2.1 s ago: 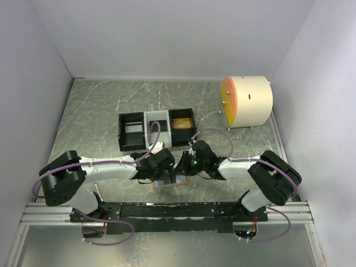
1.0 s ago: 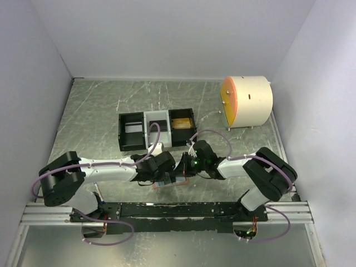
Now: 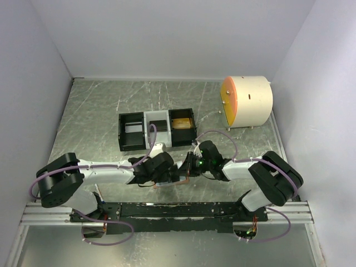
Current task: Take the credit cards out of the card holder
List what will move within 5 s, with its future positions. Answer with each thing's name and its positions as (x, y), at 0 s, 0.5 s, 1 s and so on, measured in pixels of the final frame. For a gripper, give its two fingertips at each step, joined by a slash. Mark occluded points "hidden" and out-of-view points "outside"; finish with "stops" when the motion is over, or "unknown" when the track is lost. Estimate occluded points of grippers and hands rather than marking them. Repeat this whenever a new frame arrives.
black credit card: (174, 172) (174, 173) (173, 173) (174, 173) (173, 173) (174, 171) (174, 169) (173, 165) (172, 154) (163, 136) hidden
robot's left gripper: (166, 177)/(170, 177) (165, 178)/(168, 178) (165, 178)/(167, 178) (165, 178)/(167, 178) (165, 178)/(167, 178) (161, 178)/(165, 178) (154, 176)/(169, 174) (141, 161)/(158, 157) (115, 144)/(133, 139) (103, 139)/(123, 136) (95, 140)/(116, 135)
robot's right gripper: (176, 173)/(177, 174) (174, 174)/(175, 174) (172, 173)/(173, 173) (173, 173)/(174, 173) (172, 174)/(173, 174) (174, 171)/(174, 171) (176, 170)/(177, 170) (175, 169)/(175, 169) (175, 158)/(175, 158) (167, 139)/(167, 138) (159, 132)/(159, 131)

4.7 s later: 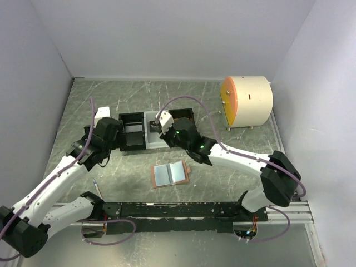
robot's left gripper: (101, 141)/(121, 137) (93, 142)/(113, 136) (90, 142)/(110, 135) stops
robot's right gripper: (161, 133)/(161, 133) (158, 129)/(158, 129) (158, 126)/(158, 125) (157, 123)/(157, 122) (159, 122)/(159, 121) (158, 125)/(160, 119) (159, 127)/(161, 118) (157, 125)/(161, 116) (168, 118)/(182, 111) (169, 147)/(182, 142) (163, 159)/(174, 156)

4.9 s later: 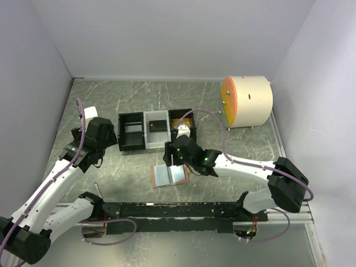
robot's left gripper: (88, 142)/(109, 136) (88, 142)/(109, 136) (88, 142)/(108, 136) (88, 142)/(108, 136) (89, 142)/(109, 136) (94, 142)/(113, 137) (140, 164)/(152, 163) (159, 179)/(171, 179) (165, 177)/(176, 176) (171, 175)/(182, 175) (167, 169)/(180, 168)
robot's right gripper: (164, 158)/(175, 155) (158, 165)/(169, 162) (156, 171)/(168, 167) (154, 171)/(167, 167) (154, 171)/(164, 168) (161, 169)/(164, 169) (164, 168)/(166, 168) (165, 168)/(167, 169) (164, 168)/(168, 169) (174, 159)/(184, 161) (177, 157)/(187, 159)

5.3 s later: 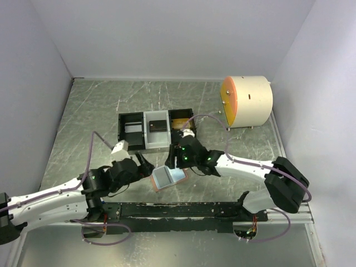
robot's left gripper: (138, 171)/(154, 166) (125, 180)/(142, 174) (126, 180)/(143, 174) (125, 180)/(142, 173) (125, 180)/(142, 173) (126, 180)/(142, 172) (122, 179)/(138, 170) (127, 178)/(143, 170) (131, 178)/(146, 171) (126, 179)/(141, 170) (128, 179)/(143, 171)
robot's right gripper: (166, 163)/(176, 162) (156, 172)/(167, 168) (156, 174)/(166, 168) (153, 174)/(164, 168) (154, 172)/(164, 167) (153, 173)/(164, 167) (151, 174)/(164, 167) (150, 173)/(162, 168) stops

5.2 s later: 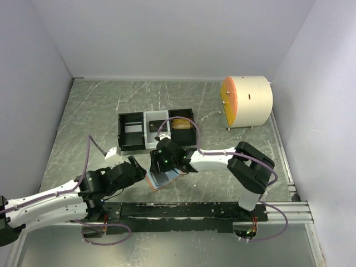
robot's left gripper: (130, 178)/(145, 171) (146, 178)/(156, 175) (155, 179)/(162, 177) (158, 178)/(163, 177) (165, 176)/(172, 175) (173, 175)/(182, 173) (173, 172)/(184, 172) (170, 169)/(181, 168) (151, 177)/(161, 174) (151, 183)/(162, 180) (155, 182)/(164, 180)
robot's right gripper: (151, 171)/(160, 167) (151, 169)/(160, 168) (151, 170)/(160, 168) (151, 169)/(162, 167) (160, 161)/(172, 160) (171, 157)/(184, 156) (175, 155)/(189, 155) (173, 158)/(183, 158) (164, 174)/(169, 172) (166, 171)/(172, 169) (166, 173)/(172, 172)

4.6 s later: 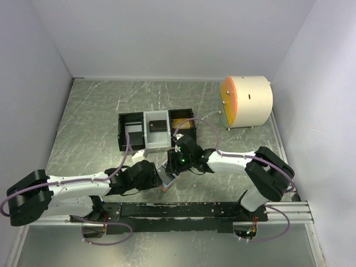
brown card holder with clear sleeves: (169, 173) (169, 173) (169, 173) (169, 174) (169, 174) (169, 174) (170, 174) (170, 174) (172, 175) (174, 178) (175, 178)
robot's left gripper: (152, 183)/(162, 181) (155, 182)/(163, 180) (149, 181)/(158, 178) (152, 181)/(160, 179) (153, 182)/(159, 180) (156, 176)/(163, 174) (159, 179)/(162, 178) (158, 179)/(160, 178) (157, 179)/(159, 178) (156, 177)/(160, 176) (163, 179)/(166, 179)
robot's right gripper: (166, 171)/(173, 169) (167, 173)/(172, 172) (169, 175)/(172, 175) (169, 175)/(171, 176) (170, 176)/(172, 177) (168, 175)/(171, 176) (169, 173)/(172, 174) (170, 173)/(173, 173) (171, 177)/(171, 178) stops

